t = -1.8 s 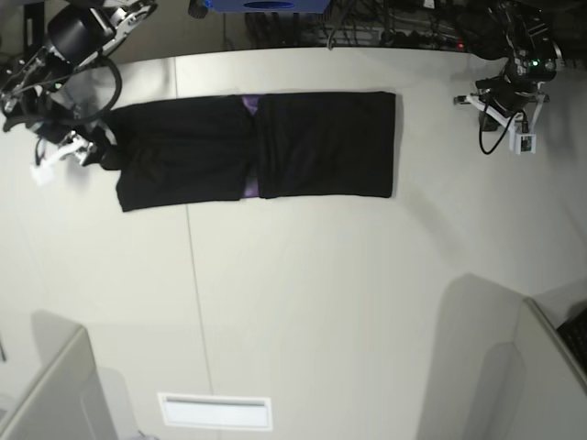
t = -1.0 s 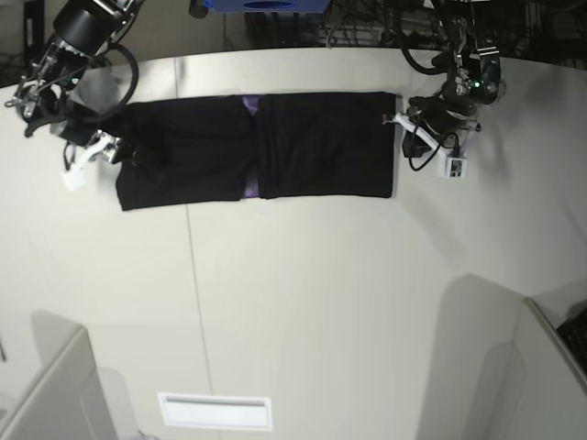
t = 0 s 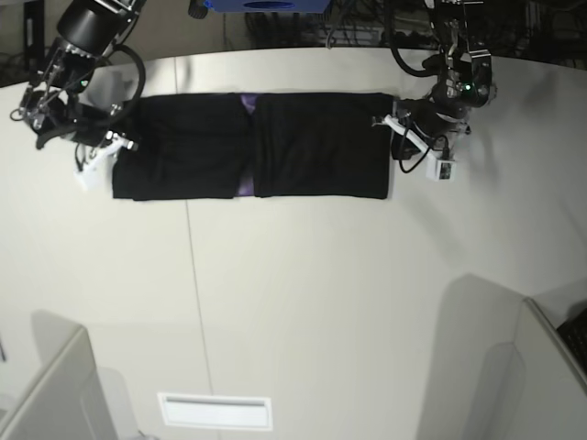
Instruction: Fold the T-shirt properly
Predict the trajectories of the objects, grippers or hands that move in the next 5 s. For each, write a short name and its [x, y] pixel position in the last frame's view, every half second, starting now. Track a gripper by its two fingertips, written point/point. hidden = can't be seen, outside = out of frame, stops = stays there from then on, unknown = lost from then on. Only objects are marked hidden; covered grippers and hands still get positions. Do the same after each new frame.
black T-shirt with orange and purple print: [253, 146] [248, 153] [243, 161] [245, 165] [255, 164] stops
robot's left gripper: [396, 158]/[396, 158] [351, 169]/[351, 169] [328, 174]/[328, 174] [323, 174]/[323, 174] [323, 173]/[323, 173] [326, 170]/[326, 170] [380, 149]/[379, 149] [518, 145]/[518, 145] [508, 130]/[508, 130] [399, 169]/[356, 162] [350, 171]/[310, 168]
robot's right gripper: [153, 156]/[151, 154] [158, 191]/[155, 190] [169, 191]/[166, 191] [208, 189]/[204, 189] [235, 179]/[231, 179] [260, 172]/[252, 173] [267, 174]/[244, 177] [305, 159]/[282, 167] [266, 191]/[266, 191] [163, 193]/[163, 193] [131, 186]/[131, 186]

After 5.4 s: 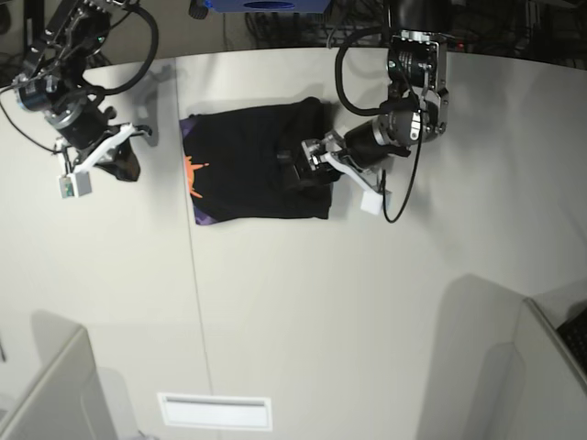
black T-shirt with orange and purple print: [259, 162] [265, 158] [283, 154] [288, 158] [262, 143] [252, 150] [250, 154] [248, 154] [248, 156] stops
robot's left gripper: [323, 175]/[288, 184] [309, 172]/[303, 174] [325, 193]/[319, 189] [297, 207]/[295, 198] [255, 190]/[255, 182] [244, 203]/[244, 194] [241, 203]/[241, 194] [229, 203]/[230, 195] [230, 205]/[230, 196] [230, 235]/[229, 183] [285, 248]/[284, 247]
robot's right gripper: [131, 186]/[130, 186] [130, 185]/[130, 185] [127, 185]/[127, 185] [130, 174]/[130, 174] [134, 162]/[133, 162] [155, 131]/[155, 131] [212, 113]/[212, 113] [187, 119]/[187, 119] [180, 119]/[180, 119] [156, 118]/[156, 118] [92, 110]/[92, 110]

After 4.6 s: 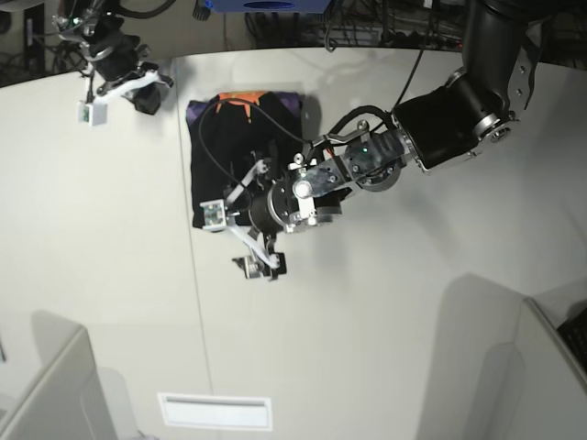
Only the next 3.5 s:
robot's left gripper: [234, 254]/[227, 198] [304, 235]/[304, 235] [364, 99]/[364, 99] outside outside outside outside [394, 1]/[394, 1]
robot's right gripper: [148, 118]/[148, 118] [73, 102]/[72, 102] [72, 33]/[72, 33] outside outside outside outside outside

